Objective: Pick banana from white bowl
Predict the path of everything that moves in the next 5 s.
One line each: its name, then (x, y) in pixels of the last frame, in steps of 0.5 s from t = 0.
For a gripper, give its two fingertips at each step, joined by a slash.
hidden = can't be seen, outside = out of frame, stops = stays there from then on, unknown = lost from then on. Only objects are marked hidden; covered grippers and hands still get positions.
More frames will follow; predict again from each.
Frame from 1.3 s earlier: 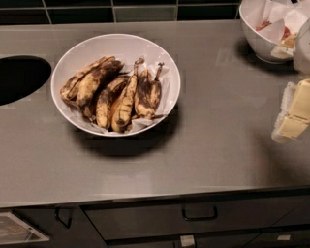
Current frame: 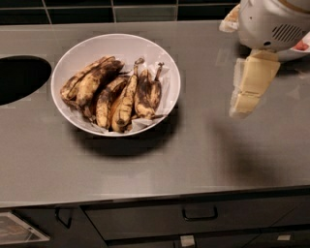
robot gripper: (236, 115)/(223, 28) (222, 104)/(204, 16) (200, 92)/(175, 7) (180, 82)/(149, 1) (173, 81)/(141, 1) (158, 80)/(123, 8) (149, 80)/(112, 11) (142, 79)/(104, 12) (132, 79)/(92, 16) (123, 79)/(91, 33) (120, 82)/(90, 39)

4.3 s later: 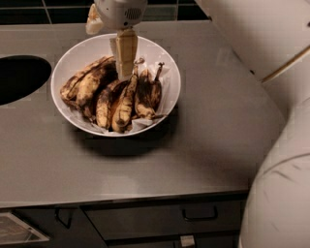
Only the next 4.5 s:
overripe banana: (96, 80) (96, 80) (96, 80) (96, 80) (96, 80) (96, 80) (96, 80) (96, 79) (93, 77) (86, 70)
robot gripper: (124, 78)/(91, 31) (121, 81)/(90, 37) (127, 86)/(85, 30) (112, 84)/(83, 46) (104, 84)/(84, 58) (107, 89)/(86, 63) (106, 89)/(89, 68) (104, 86)/(91, 72) (100, 83)/(89, 69) (92, 78)/(80, 64)

